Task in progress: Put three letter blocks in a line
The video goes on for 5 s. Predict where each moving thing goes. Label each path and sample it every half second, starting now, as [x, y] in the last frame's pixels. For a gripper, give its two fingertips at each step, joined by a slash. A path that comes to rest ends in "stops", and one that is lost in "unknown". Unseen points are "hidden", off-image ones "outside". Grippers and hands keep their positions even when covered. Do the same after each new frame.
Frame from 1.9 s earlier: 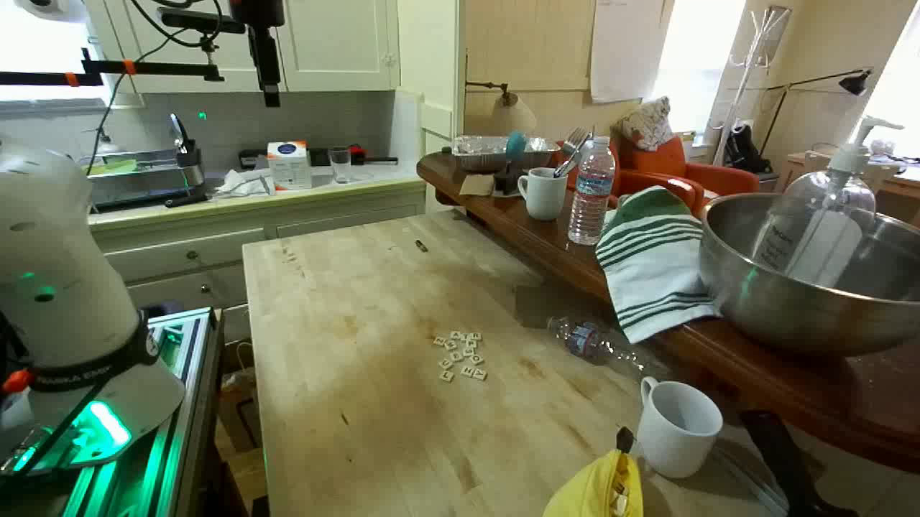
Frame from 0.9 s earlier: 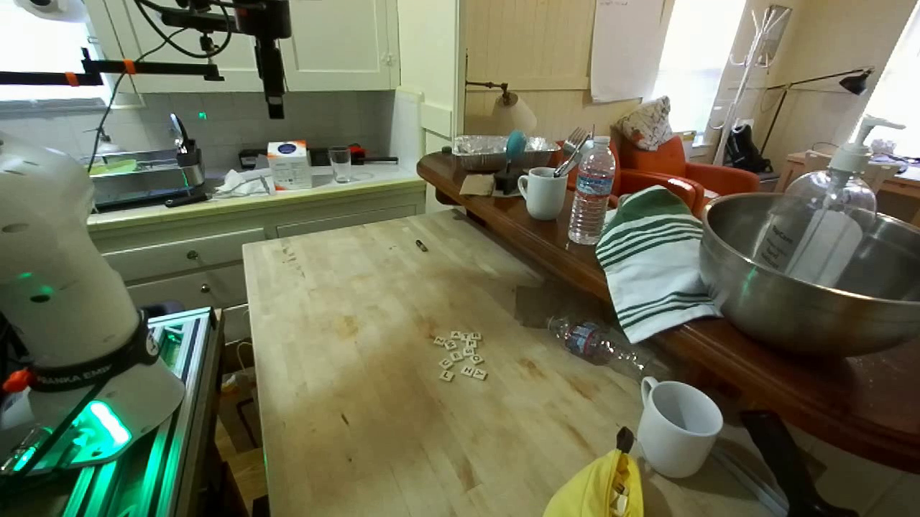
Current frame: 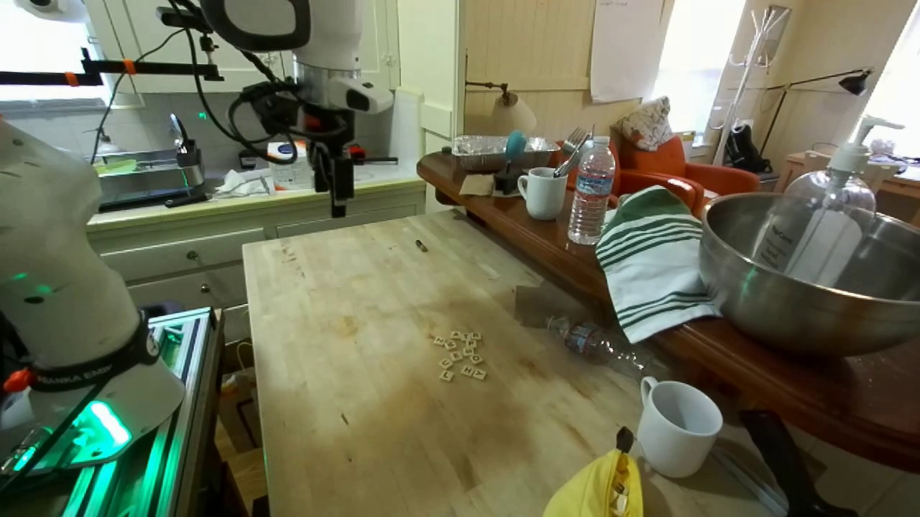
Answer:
gripper: [339, 218]/[323, 195] [350, 238]/[332, 215] [364, 228]/[334, 208] [391, 246]/[353, 229] [391, 246]/[351, 231] [396, 275]/[355, 261] [421, 297]/[382, 284] [431, 316]/[394, 303] [430, 325]/[413, 319] [432, 334]/[432, 334] [438, 342]/[437, 341]

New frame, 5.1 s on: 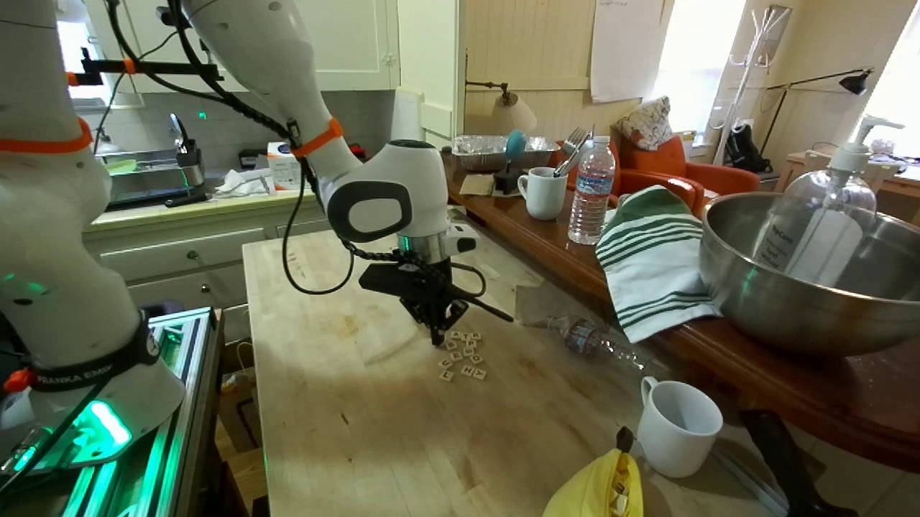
cream letter tile: [440, 340] [435, 338] [425, 330] [423, 326] [415, 319] stops
gripper: [439, 342]/[439, 342] [433, 338]/[432, 338] [423, 328]/[423, 328] [421, 323]/[421, 323] [414, 318]/[414, 317] [414, 314]/[414, 313] [416, 308]/[416, 308] [426, 296]/[426, 295] [436, 310]/[436, 309] [456, 322]/[455, 321] [461, 332]/[461, 332]

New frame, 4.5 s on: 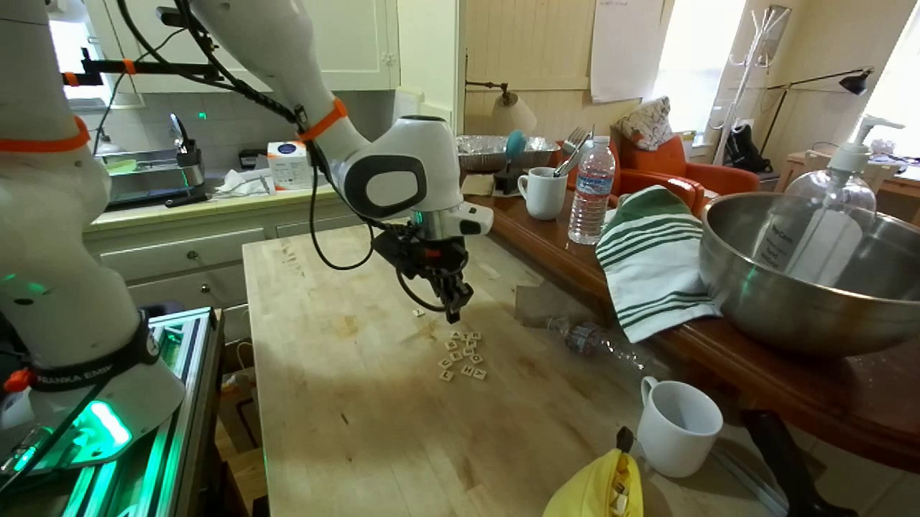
cream letter tile: [456, 335] [456, 334] [456, 334] [455, 332] [448, 324] [440, 318] [434, 316] stops
gripper: [454, 321]/[454, 321] [461, 331]/[461, 331] [460, 332]/[459, 332] [457, 329]/[457, 329] [449, 320]/[449, 320] [441, 314]/[441, 314] [435, 312]/[435, 312] [430, 312]/[430, 312] stops

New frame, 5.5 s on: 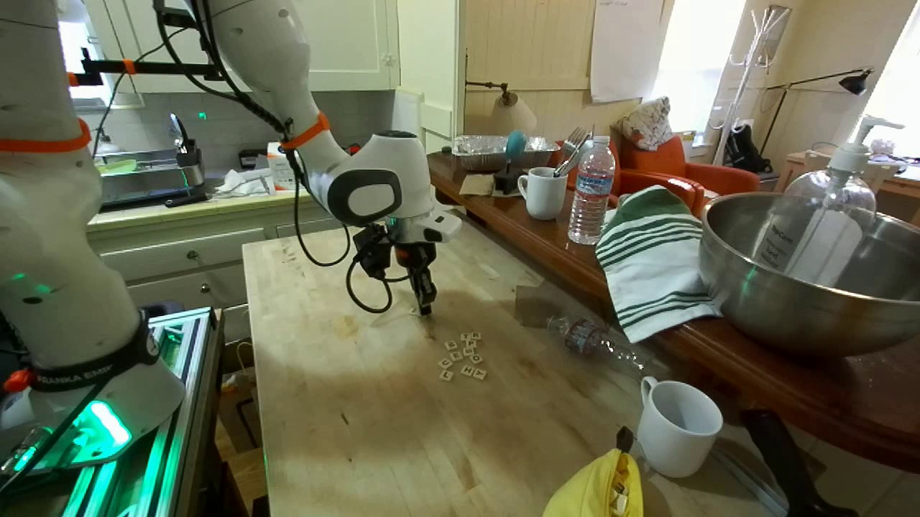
gripper: [427, 312]/[426, 312] [425, 310]/[425, 310] [425, 311]/[425, 310] [423, 311]/[423, 310] [422, 306]/[422, 306] [428, 299]/[428, 299] [441, 311]/[441, 310] [457, 315]/[456, 315] [458, 315]/[458, 315] [468, 320]/[468, 320] [477, 334]/[477, 334]

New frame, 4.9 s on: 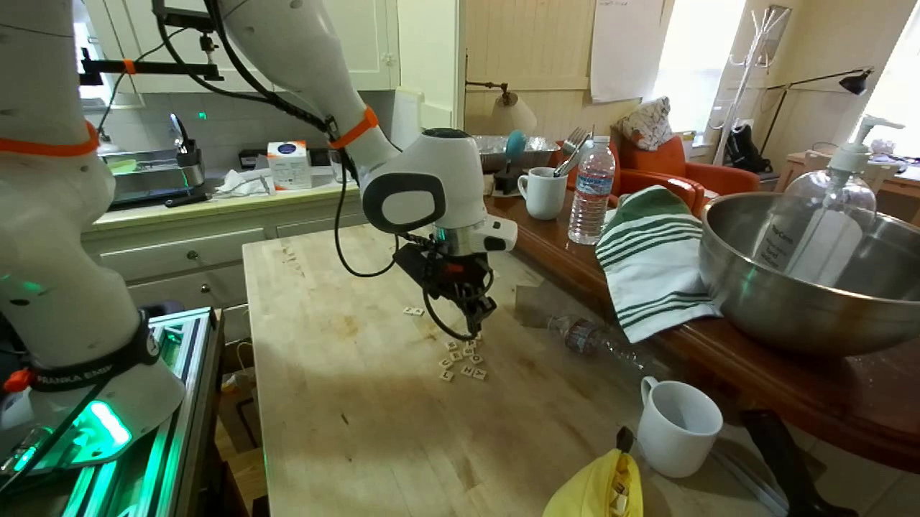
cream letter tile: [471, 345] [471, 345] [472, 345] [473, 346] [484, 350] [495, 346] [496, 339] [488, 333] [471, 328] [456, 325] [447, 323]
gripper: [475, 331]/[475, 331] [478, 339]/[478, 338] [477, 341]/[477, 340] [474, 344]/[474, 344] [485, 349]/[484, 349] [497, 345]/[497, 345] [499, 336]/[499, 336] [493, 330]/[493, 330] [472, 327]/[472, 326] [457, 324]/[457, 323] [449, 322]/[449, 321]

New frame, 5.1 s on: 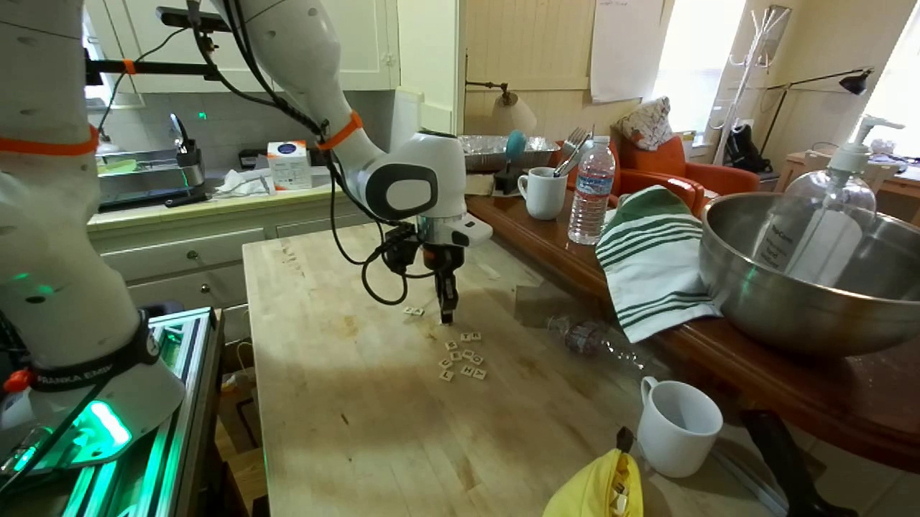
cream letter tile: [446, 323] [437, 321] [433, 319] [430, 316] [430, 316] [425, 316] stops
gripper: [448, 321]/[447, 321] [440, 318]/[440, 318] [435, 315]/[435, 315] [432, 313]/[432, 313] [432, 313]/[432, 313] [427, 313]/[427, 313] [424, 313]/[424, 313] stops

